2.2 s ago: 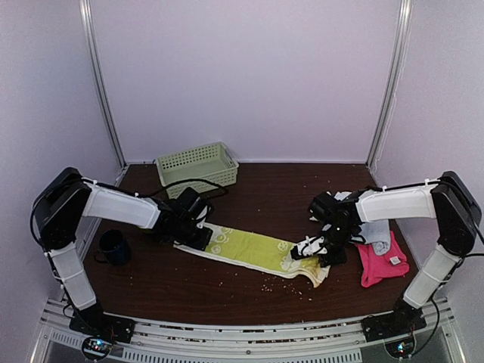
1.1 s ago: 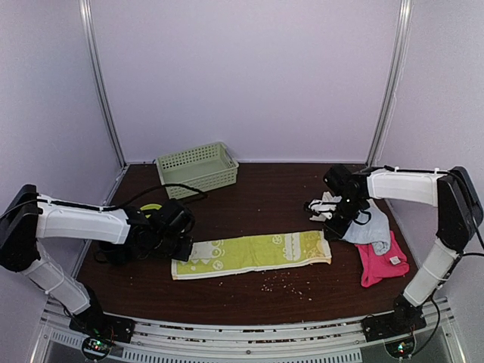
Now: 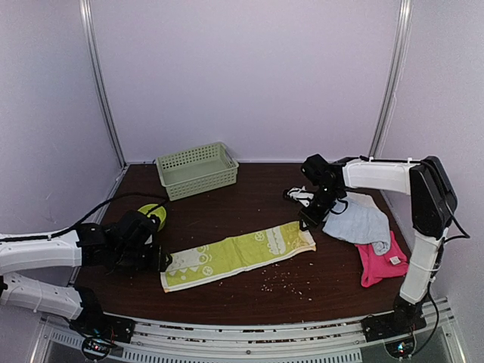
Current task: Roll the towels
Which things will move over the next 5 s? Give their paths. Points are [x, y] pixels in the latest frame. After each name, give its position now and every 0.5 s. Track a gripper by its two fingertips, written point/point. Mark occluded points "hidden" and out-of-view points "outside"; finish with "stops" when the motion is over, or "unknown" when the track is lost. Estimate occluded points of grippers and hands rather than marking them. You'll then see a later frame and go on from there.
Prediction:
green patterned towel: [240, 255] [240, 255] [240, 255] [240, 255] [245, 246] [252, 237] [250, 234] [237, 241] [228, 248] [225, 250] [224, 250]
robot's left gripper: [157, 259]/[171, 260] [150, 270]/[167, 272] [150, 272]/[166, 275] [150, 274]/[166, 277] [149, 275]/[166, 276] [149, 275]/[164, 276] [174, 268]/[179, 269] [176, 266]/[181, 267] [173, 268]/[179, 269] [177, 268]/[182, 268] [178, 268]/[184, 268]
robot's right gripper: [301, 229]/[307, 223] [304, 240]/[311, 234] [307, 237]/[315, 232] [306, 236]/[307, 236] [310, 219]/[310, 219] [318, 203]/[319, 203] [303, 195]/[303, 194] [259, 214]/[259, 213] [225, 238]/[226, 237] [211, 253]/[212, 253] [205, 248]/[206, 248]

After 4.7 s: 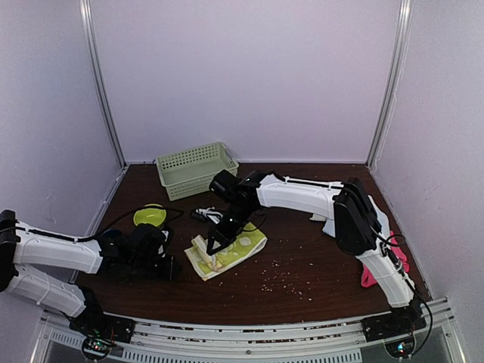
green patterned towel: [225, 250] [222, 249] [220, 249] [223, 248] [228, 248] [230, 247] [233, 247] [249, 247] [252, 247] [256, 246] [258, 247]
robot's left gripper: [176, 268]/[182, 268] [180, 268]/[185, 268] [170, 258]/[175, 259] [190, 250]/[196, 250] [198, 259]/[204, 260] [201, 253]/[209, 254] [205, 252]/[214, 254] [208, 249]/[217, 251] [231, 249]/[240, 252] [235, 255]/[244, 259] [222, 245]/[231, 249]
robot's right gripper: [210, 253]/[210, 253] [204, 248]/[204, 248] [197, 253]/[202, 250] [236, 225]/[240, 222] [251, 227]/[255, 225] [254, 221]/[263, 216] [258, 234]/[263, 232] [282, 232]/[283, 232] [299, 241]/[301, 241] [299, 224]/[304, 221] [282, 226]/[285, 224]

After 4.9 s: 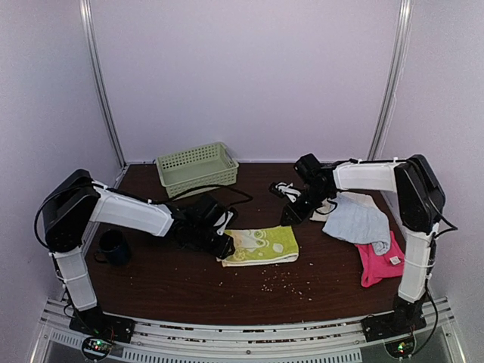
green patterned towel: [259, 246] [253, 255] [248, 262] [249, 261] [257, 256] [258, 255] [258, 255] [262, 255] stops
robot's left gripper: [225, 248]/[234, 252] [213, 237]/[223, 242] [206, 252]/[215, 256] [213, 247]/[222, 250] [212, 224]/[228, 232] [244, 259]/[250, 280] [254, 280]/[255, 297] [260, 288]/[260, 288] [269, 285]/[269, 285] stops
robot's right gripper: [282, 223]/[285, 221] [284, 259]/[286, 256] [267, 237]/[269, 233] [241, 244]/[243, 242] [258, 230]/[262, 229] [278, 195]/[283, 192] [301, 209]/[305, 204] [306, 197]/[310, 191] [319, 228]/[318, 223] [302, 287]/[301, 283] [282, 278]/[281, 272]

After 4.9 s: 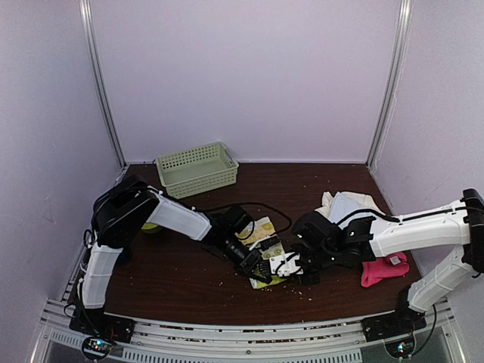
robot's left gripper: [270, 283]/[270, 283] [269, 283]/[269, 283] [267, 283]/[268, 283] [214, 232]/[223, 241] [250, 286]/[250, 301] [267, 282]/[267, 297] [267, 284]/[267, 286] [268, 284]/[269, 285] [274, 276]/[275, 276] stops
robot's right gripper: [282, 277]/[281, 271] [283, 282]/[282, 276] [279, 282]/[278, 275] [276, 284]/[275, 283] [276, 284]/[276, 283] [276, 283]/[276, 283] [276, 282]/[277, 282] [294, 199]/[294, 196] [301, 235]/[298, 229] [290, 279]/[288, 268] [285, 285]/[283, 274]

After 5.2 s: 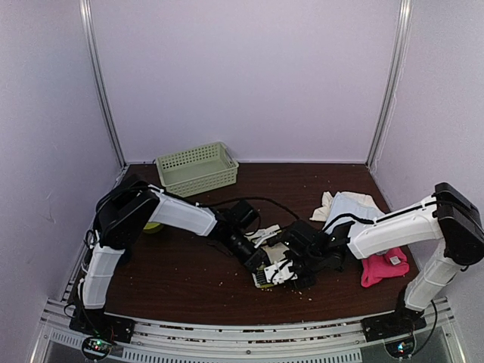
green patterned towel: [268, 258] [268, 267] [270, 272] [273, 272] [274, 273] [277, 277] [278, 280] stops
robot's left gripper: [273, 278]/[274, 279] [241, 245]/[250, 256] [247, 252]/[251, 276] [269, 278]/[268, 298] [269, 284]/[269, 290] [271, 296]/[271, 299] [273, 300]/[273, 304] [272, 298]/[272, 301] [276, 297]/[277, 299] stops
robot's right gripper: [282, 282]/[280, 275] [278, 284]/[277, 282] [277, 281]/[276, 280] [280, 284]/[280, 283] [280, 281]/[280, 280] [284, 243]/[284, 241] [278, 269]/[279, 268] [275, 267]/[275, 266] [274, 238]/[275, 236] [307, 213]/[306, 207] [297, 296]/[293, 285]

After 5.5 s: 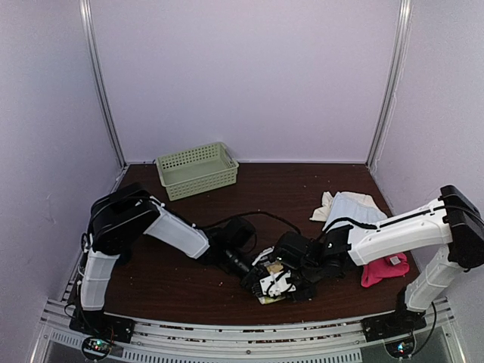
green patterned towel: [277, 281] [274, 281] [272, 275] [273, 275] [274, 275] [277, 279] [280, 288] [280, 293] [281, 296] stops
robot's left gripper: [276, 294]/[276, 298] [231, 273]/[244, 287] [188, 193]/[213, 209] [263, 268]/[264, 298] [267, 281]/[264, 301] [273, 290]/[272, 294] [273, 304]/[274, 307] [271, 310]/[271, 314] [274, 308]/[275, 312] [279, 308]/[279, 309] [279, 310]/[280, 310]
robot's right gripper: [284, 294]/[282, 287] [280, 295]/[279, 293] [273, 285]/[273, 284] [274, 287]/[274, 287] [274, 287]/[274, 287] [277, 269]/[277, 267] [297, 270]/[297, 269] [286, 274]/[286, 274] [280, 190]/[282, 188] [316, 215]/[313, 205] [310, 308]/[304, 293]

